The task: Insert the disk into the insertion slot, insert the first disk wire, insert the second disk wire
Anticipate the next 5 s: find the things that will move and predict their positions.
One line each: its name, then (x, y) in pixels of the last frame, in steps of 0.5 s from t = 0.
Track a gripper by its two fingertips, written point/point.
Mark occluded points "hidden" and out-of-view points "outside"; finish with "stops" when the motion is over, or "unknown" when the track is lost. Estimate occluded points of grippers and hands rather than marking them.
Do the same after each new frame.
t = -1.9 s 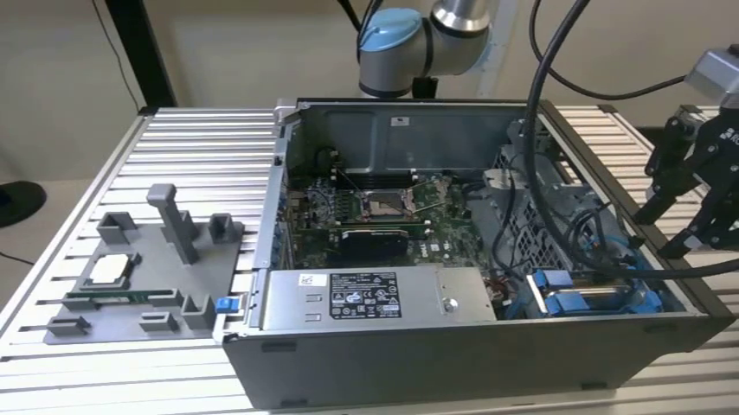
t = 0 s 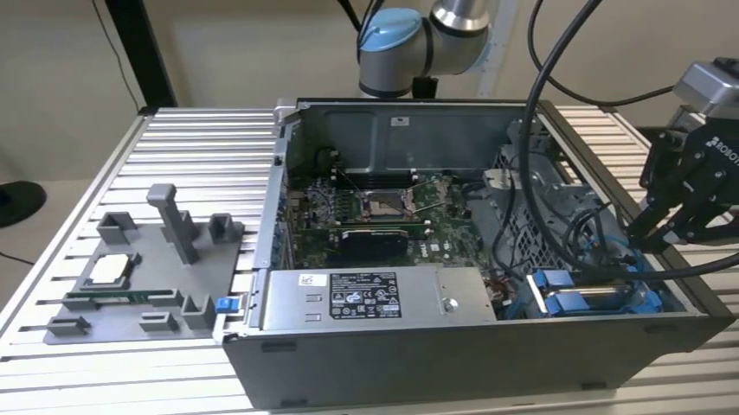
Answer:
gripper: (627, 202)/(677, 266) (626, 202)/(676, 265) (626, 202)/(677, 265) (627, 202)/(677, 265) (627, 202)/(677, 265) (630, 211)/(667, 258) (644, 233)/(644, 233) (644, 227)/(644, 227) (628, 227)/(628, 227) (608, 227)/(608, 227) (587, 227)/(587, 227)

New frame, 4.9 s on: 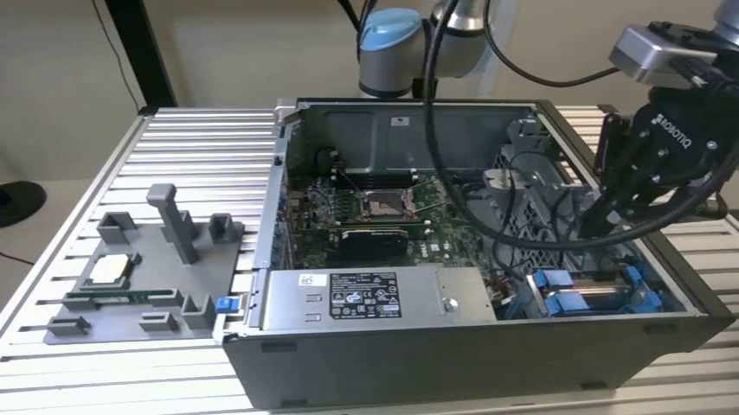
gripper: (591, 227)/(591, 227) (570, 228)/(570, 228) (549, 229)/(549, 229) (530, 230)/(530, 230) (530, 230)/(530, 230) (534, 232)/(534, 232) (548, 232)/(548, 232) (559, 233)/(559, 233) (567, 233)/(567, 233) (569, 238)/(569, 238) (574, 242)/(574, 242)

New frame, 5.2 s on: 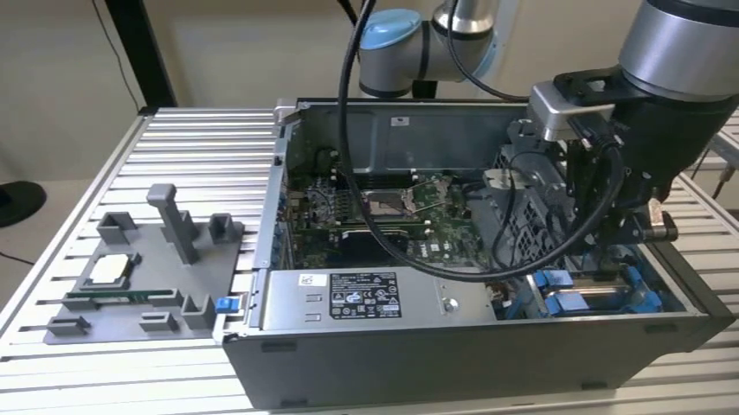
gripper: (577, 244)/(577, 244) (584, 248)/(584, 248) (589, 250)/(589, 250) (590, 250)/(590, 250) (590, 250)/(590, 250) (591, 251)/(591, 251) (593, 254)/(593, 254) (593, 257)/(593, 257) stops

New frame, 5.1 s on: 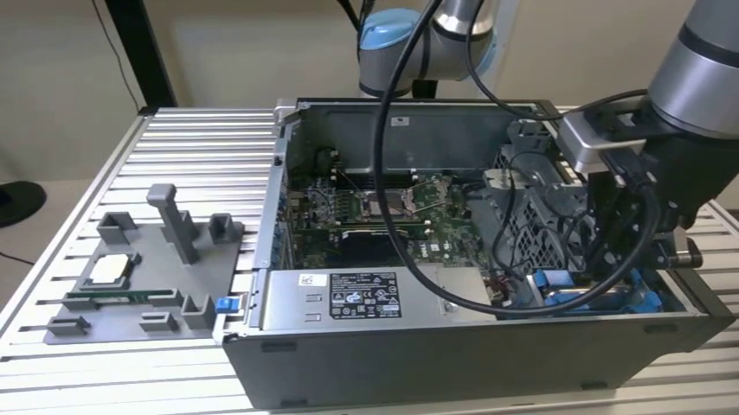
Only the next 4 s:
gripper: (596, 261)/(596, 261) (597, 261)/(597, 261) (596, 262)/(596, 262) (596, 262)/(596, 262) (595, 263)/(595, 263) (594, 264)/(594, 264) (591, 268)/(591, 268) (577, 229)/(617, 298) (582, 222)/(623, 291)

